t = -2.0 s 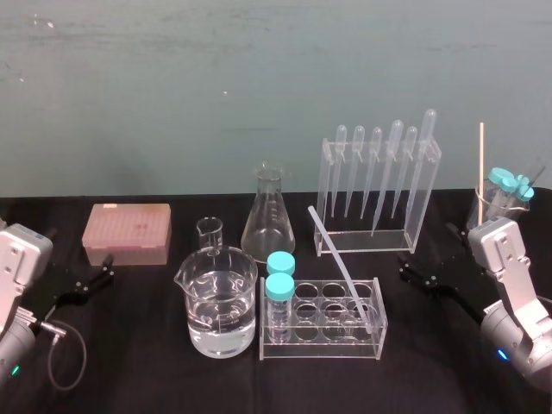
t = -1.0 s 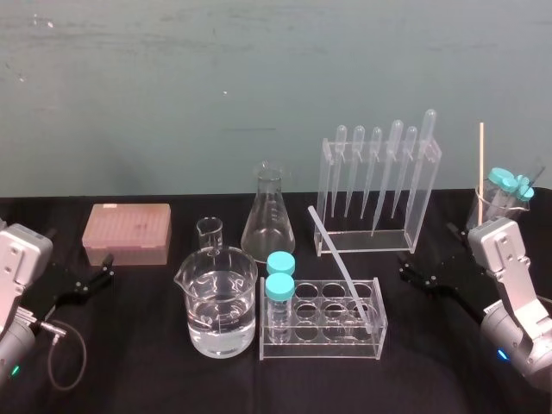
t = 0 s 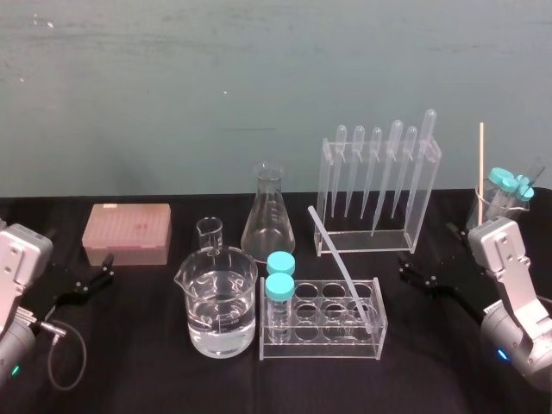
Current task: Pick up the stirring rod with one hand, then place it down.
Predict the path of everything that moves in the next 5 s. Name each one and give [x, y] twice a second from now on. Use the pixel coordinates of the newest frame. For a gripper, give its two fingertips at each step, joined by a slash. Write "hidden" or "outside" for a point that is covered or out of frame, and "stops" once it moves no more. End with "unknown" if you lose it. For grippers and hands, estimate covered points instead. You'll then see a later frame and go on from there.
translucent white stirring rod: [342, 269] [342, 269] [342, 269] [342, 269] [341, 269] [339, 269] [338, 269] [341, 267] [343, 264] [349, 206] [379, 171]
robot's right gripper: [401, 253]/[446, 228] [403, 244]/[449, 220] [379, 194]/[432, 160] [325, 207]/[369, 172] [302, 239]/[339, 209] [305, 240]/[341, 213] [307, 238]/[337, 215] [317, 232]/[329, 222] [325, 227]/[328, 225] [341, 163]/[344, 161] [367, 136]/[371, 133]

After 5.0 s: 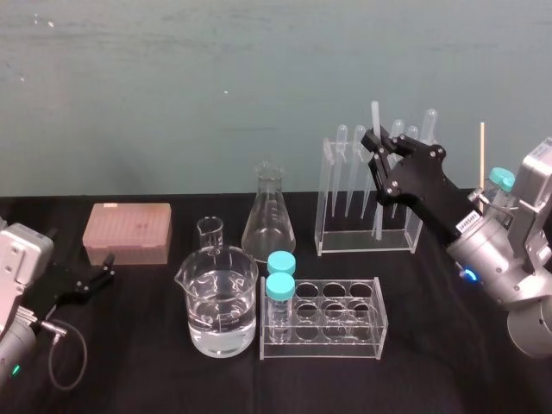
translucent white stirring rod: [379, 171] [382, 185] [382, 188] [382, 187] [382, 186] [382, 186] [382, 186] [382, 186] [381, 186] [378, 186] [375, 190]
robot's right gripper: [367, 136]/[371, 133] [370, 152]/[374, 149] stops

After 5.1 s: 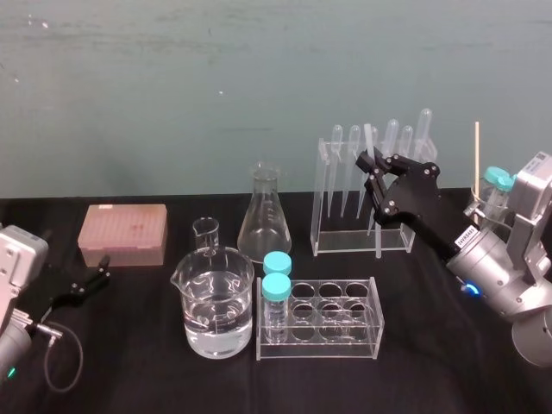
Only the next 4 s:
translucent white stirring rod: [374, 191] [353, 216] [343, 239] [341, 259] [341, 266] stops
robot's right gripper: [365, 156]/[368, 153] [338, 183]/[342, 179] [327, 206]/[330, 203] [316, 230]/[318, 226] [314, 236]/[317, 232] [308, 239]/[318, 226] [300, 240]/[325, 210] [339, 160]/[384, 130] [383, 219]/[427, 195]

